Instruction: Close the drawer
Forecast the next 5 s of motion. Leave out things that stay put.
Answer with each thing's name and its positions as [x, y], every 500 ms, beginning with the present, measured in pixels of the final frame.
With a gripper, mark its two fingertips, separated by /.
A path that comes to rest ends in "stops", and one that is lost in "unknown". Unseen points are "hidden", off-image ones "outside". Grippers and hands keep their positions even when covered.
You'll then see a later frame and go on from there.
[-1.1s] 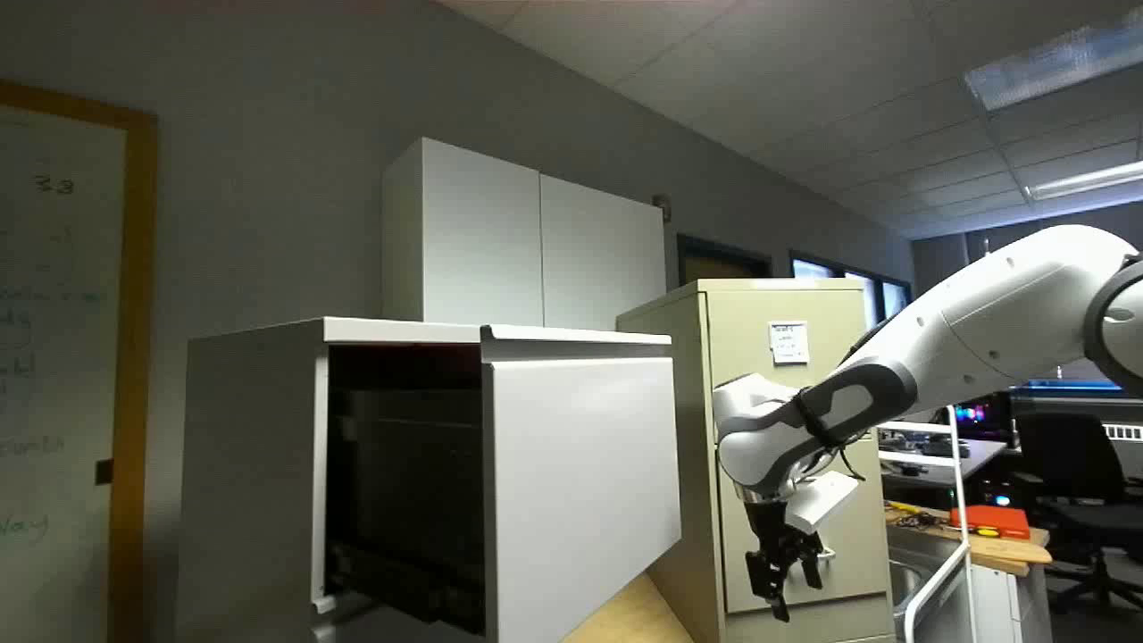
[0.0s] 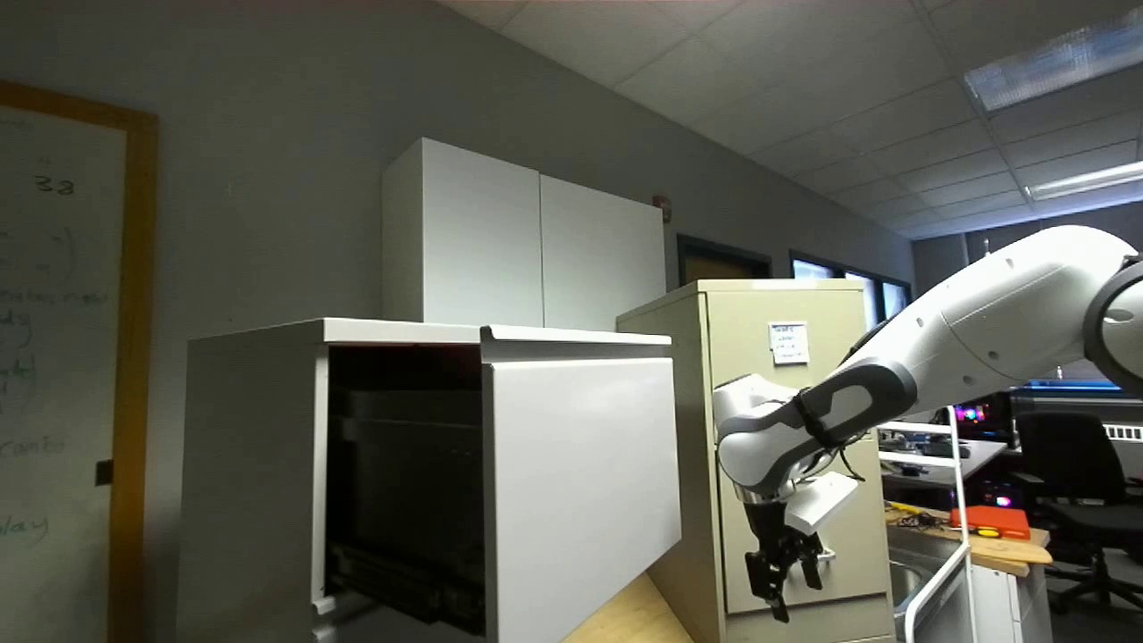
light grey cabinet drawer: [495, 480] [495, 480] [495, 480] [495, 480] [492, 480] [480, 479] [465, 477] [443, 475] [424, 473] [413, 471] [402, 469]
gripper: [815, 588]/[784, 617] [793, 565]/[763, 595] [756, 525]/[740, 541] [697, 479]/[697, 479] [677, 470]/[676, 471] [667, 461]/[667, 461] [644, 457]/[644, 457] [611, 453]/[611, 453] [574, 449]/[573, 449] [548, 447]/[548, 447] [536, 445]/[535, 445]

